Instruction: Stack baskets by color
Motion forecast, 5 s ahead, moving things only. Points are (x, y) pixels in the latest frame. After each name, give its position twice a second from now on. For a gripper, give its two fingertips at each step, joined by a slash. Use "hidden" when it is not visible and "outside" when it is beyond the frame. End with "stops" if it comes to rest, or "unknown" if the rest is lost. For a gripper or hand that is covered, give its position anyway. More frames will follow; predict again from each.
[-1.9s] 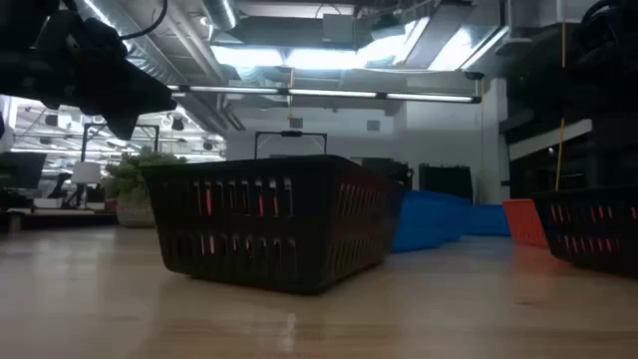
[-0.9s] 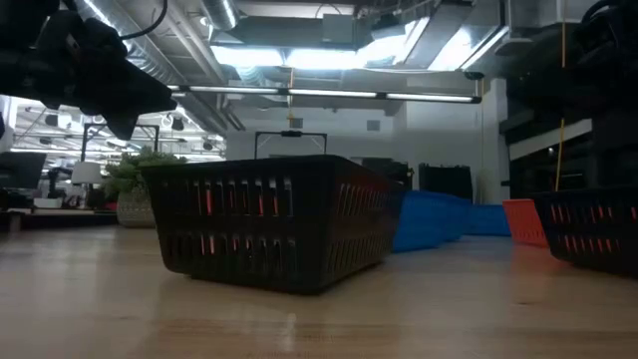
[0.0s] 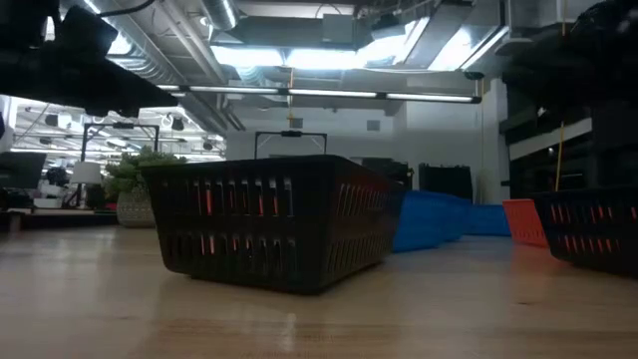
red plastic basket: (254, 215) (254, 215) (254, 215) (254, 215) (254, 215) (254, 215) (280, 191) (306, 168) (291, 153) (288, 165) (291, 167)
robot's left gripper: (176, 98)/(171, 96) (178, 88)/(173, 78) (187, 100)/(188, 89) (245, 134)/(252, 128) (246, 173)/(252, 171) (236, 195)/(242, 194) (226, 229)/(229, 229) (292, 165)/(292, 165) (280, 153)/(280, 153) (282, 166)/(282, 166) (290, 164)/(290, 164)
robot's right gripper: (513, 68)/(503, 85) (516, 30)/(505, 52) outside/(530, 10) (541, 23)/(522, 42) (546, 18)/(526, 41) (538, 22)/(520, 43) (538, 22)/(520, 43) (538, 24)/(520, 45) (537, 26)/(520, 46) (536, 39)/(519, 58) (536, 39)/(519, 58)

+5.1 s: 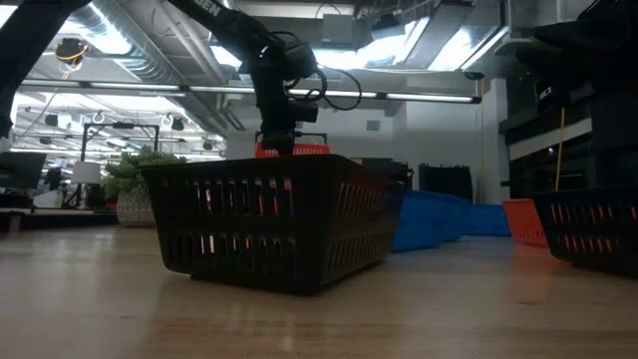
red plastic basket: (292, 167) (292, 185) (295, 194) (298, 201) stops
robot's left gripper: (291, 164)/(291, 164) (291, 161)/(291, 164) (298, 158)/(299, 161) (303, 166)/(303, 168) (299, 167)/(300, 170) (299, 190)/(299, 193) (317, 172)/(318, 175) (294, 164)/(294, 165) (246, 136)/(246, 136) (225, 141)/(225, 141) (226, 147)/(227, 147)
robot's right gripper: (536, 39)/(519, 58) (535, 46)/(518, 64) (535, 46)/(518, 64) (535, 48)/(518, 67) (535, 51)/(518, 69) (535, 53)/(518, 71) (535, 54)/(518, 72) (539, 14)/(521, 34) (538, 60)/(535, 77) (576, 121)/(583, 127) (552, 175)/(553, 175)

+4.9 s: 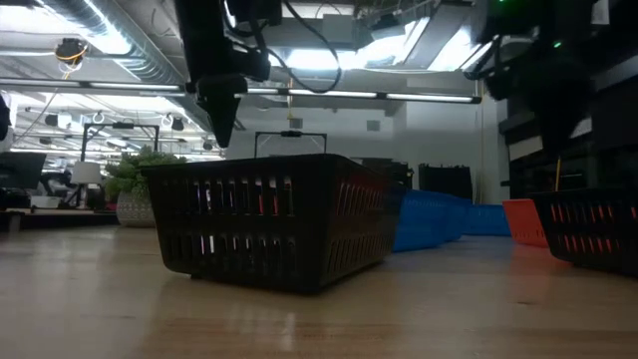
red plastic basket: (566, 226) (566, 226) (557, 205) (548, 183) (417, 163) (286, 143) hidden hidden hidden hidden hidden
blue plastic basket: (424, 217) (424, 217) (424, 217) (424, 217) (424, 217) (424, 217) (435, 218) (435, 218) (435, 218) (435, 209) (438, 193)
robot's left gripper: (227, 146)/(227, 146) (225, 146)/(226, 149) (223, 146)/(225, 148) (221, 142)/(224, 145) (189, 129)/(191, 134) (189, 105)/(193, 108) (189, 106)/(192, 109) (188, 107)/(191, 110) (186, 118)/(189, 122) (192, 118)/(196, 121) (193, 118)/(197, 121)
robot's right gripper: (555, 167)/(559, 167) (552, 205)/(547, 201) (540, 228)/(536, 224) (524, 172)/(524, 171) (375, 121)/(375, 121) (305, 154)/(305, 154) (295, 147)/(297, 150) (397, 102)/(396, 111) (419, 172)/(422, 174) (435, 206)/(439, 207) (422, 202)/(426, 204)

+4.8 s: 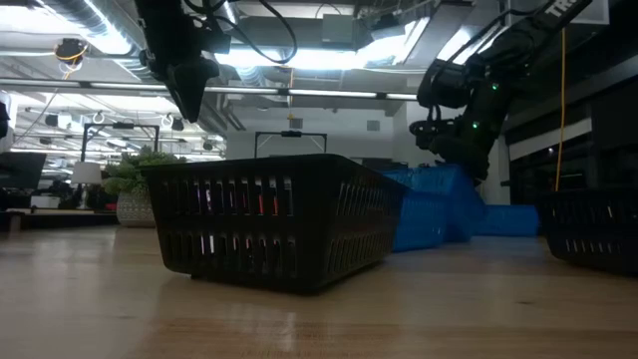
blue plastic basket: (435, 201) (444, 179) (453, 157) (462, 135) (474, 147) (487, 159) (484, 164) (473, 171) (465, 178) (463, 184) (464, 192)
blue plastic basket: (395, 221) (390, 221) (386, 221) stops
blue plastic basket: (493, 220) (493, 220) (493, 220) (493, 220) (493, 220) (493, 220) (493, 220) (489, 220) (478, 220) (471, 219) (467, 219)
robot's left gripper: (193, 118)/(197, 121) (193, 118)/(197, 121) (193, 118)/(197, 121) (195, 117)/(200, 120) (196, 117)/(201, 120) (199, 117)/(203, 120) (205, 116)/(210, 118) stops
robot's right gripper: (439, 219)/(443, 220) (420, 198)/(425, 199) (434, 232)/(437, 232) (470, 134)/(470, 134) (498, 132)/(498, 132) (502, 164)/(502, 164) (494, 165)/(494, 165) (483, 172)/(483, 172) (466, 182)/(466, 182) stops

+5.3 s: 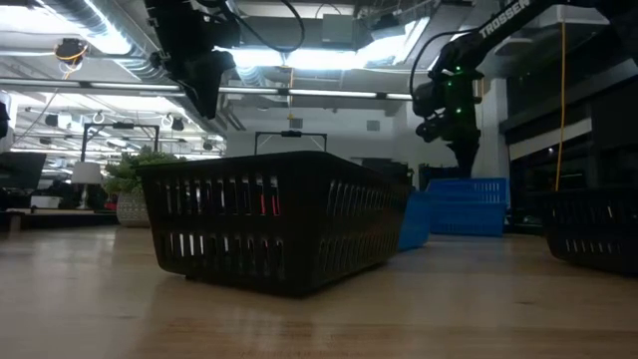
blue plastic basket: (466, 197) (466, 197) (466, 197) (466, 206) (467, 215) stops
blue plastic basket: (382, 220) (382, 220) (382, 220) (382, 220) (382, 220) (382, 220) (382, 220) (382, 220) (382, 220) (382, 220) (400, 212)
robot's right gripper: (470, 183)/(471, 183) (462, 173)/(464, 170) (468, 187)/(470, 180) (472, 188)/(474, 182) (472, 195)/(474, 196) (495, 219)/(496, 215) (491, 219)/(493, 216) (428, 180)/(429, 185) (411, 163)/(400, 164) (424, 195)/(408, 193) (437, 240)/(426, 238)

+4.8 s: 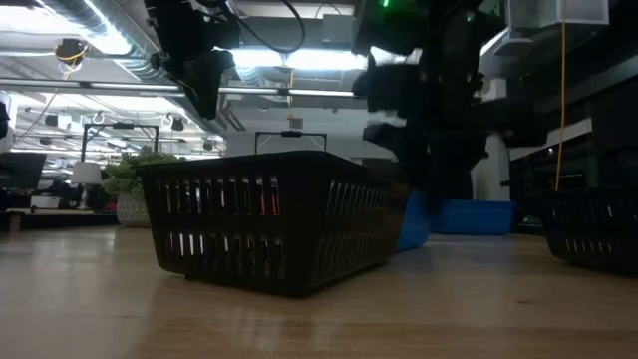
blue plastic basket: (382, 220) (427, 198) (478, 128) (471, 160) (465, 188) (465, 203) (465, 212) stops
robot's right gripper: (427, 223)/(411, 220) (454, 208)/(453, 208) (493, 140)/(493, 140) (470, 181)/(470, 181) (482, 198)/(482, 198) (478, 202)/(475, 199) (483, 185)/(480, 181) (528, 139)/(525, 151) (627, 189)/(615, 196) (624, 192)/(605, 198) (626, 243)/(612, 246)

